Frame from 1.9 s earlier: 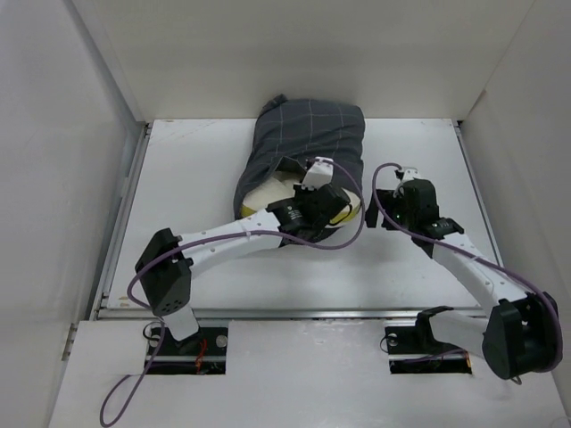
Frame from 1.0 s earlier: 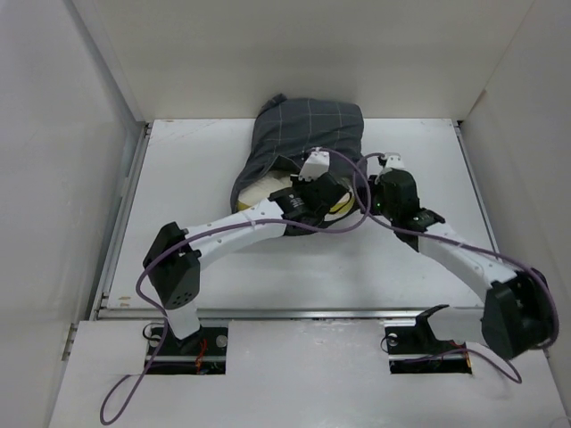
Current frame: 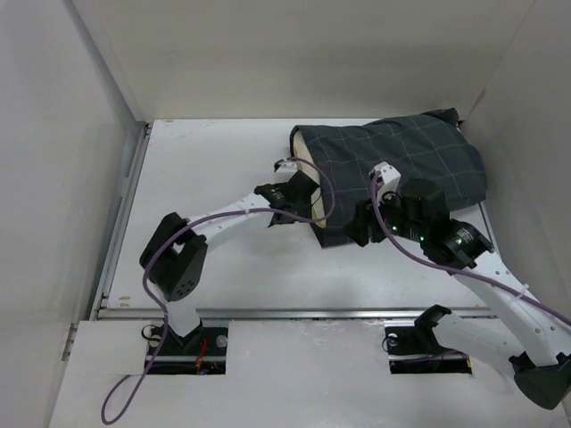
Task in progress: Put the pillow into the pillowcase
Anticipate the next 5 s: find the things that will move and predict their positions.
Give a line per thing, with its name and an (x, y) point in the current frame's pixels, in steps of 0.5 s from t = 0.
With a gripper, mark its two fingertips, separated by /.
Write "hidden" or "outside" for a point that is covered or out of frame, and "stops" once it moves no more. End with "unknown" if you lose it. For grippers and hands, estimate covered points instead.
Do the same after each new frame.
cream pillow with yellow edge: (388, 177) (388, 177) (388, 177) (377, 171) (359, 161) (351, 169) (343, 180) (313, 202) (284, 224) (275, 230) (332, 204)
dark grey checked pillowcase: (387, 177) (387, 177) (387, 177) (375, 170) (354, 159) (347, 168) (339, 178) (313, 200) (286, 222) (278, 228) (331, 202)
robot's left gripper: (269, 215)/(299, 214) (271, 194)/(290, 188) (311, 184)/(314, 183) (323, 177)/(324, 177) (332, 142)/(333, 142) (323, 155)/(327, 153) (274, 205)/(298, 200) (194, 226)/(222, 208) (191, 227)/(212, 210) (226, 222)/(231, 219) (254, 164)/(255, 163)
robot's right gripper: (341, 228)/(357, 219) (320, 174)/(341, 167) (323, 168)/(328, 166) (309, 159)/(309, 159) (277, 138)/(277, 138) (273, 152)/(273, 152) (302, 140)/(302, 140) (246, 212)/(246, 212) (258, 198)/(272, 187) (319, 179)/(343, 174) (377, 170)/(377, 170)

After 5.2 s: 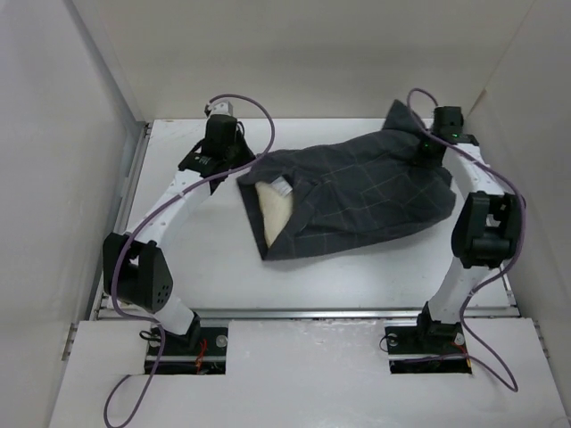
cream pillow with yellow edge: (352, 194) (364, 189) (364, 189) hidden hidden hidden hidden hidden hidden hidden hidden
dark grey checked pillowcase: (351, 193) (362, 188) (368, 186) (358, 187) (347, 188) (337, 190) (332, 190) (327, 190) (327, 191) (327, 191) (324, 180)
robot's left gripper: (250, 154)/(251, 153) (238, 166)/(254, 160) (289, 204)/(309, 206) (302, 199)/(303, 199) (250, 217)/(264, 214) (231, 204)/(263, 197) (253, 201)/(255, 201) (171, 218)/(187, 200) (194, 189)/(219, 172) (220, 209)/(227, 205) (221, 193)/(222, 192)
robot's right gripper: (414, 164)/(415, 164) (392, 146)/(423, 148) (295, 157)/(315, 146) (299, 158)/(299, 158) (249, 132)/(250, 131) (262, 136)/(276, 129) (353, 136)/(379, 136) (376, 158)/(403, 163) (393, 173)/(421, 181) (393, 228)/(418, 242) (394, 234)/(394, 234)

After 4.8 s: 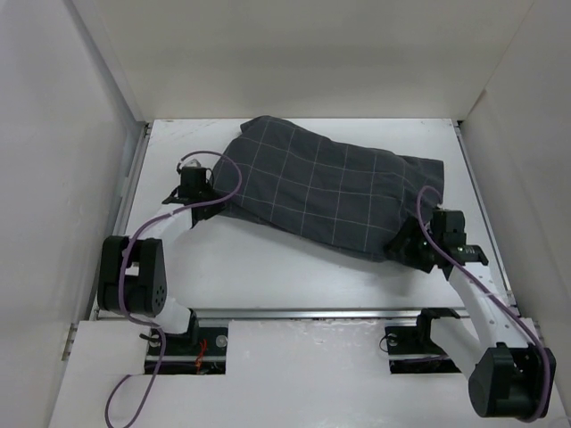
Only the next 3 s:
dark grey checked pillowcase: (327, 191) (321, 170) (326, 168) (327, 169) (327, 169) (326, 167) (324, 172)
robot's left gripper: (220, 207)/(221, 207) (220, 148)/(221, 148) (211, 221)/(224, 213) (224, 200)/(236, 195) (237, 202)/(239, 201) (228, 190)/(229, 190) (208, 250)/(223, 241)
robot's right gripper: (385, 247)/(404, 260) (413, 170)/(413, 170) (422, 210)/(450, 225) (419, 186)/(448, 200) (414, 189)/(443, 203) (413, 188)/(442, 201) (409, 192)/(438, 203)

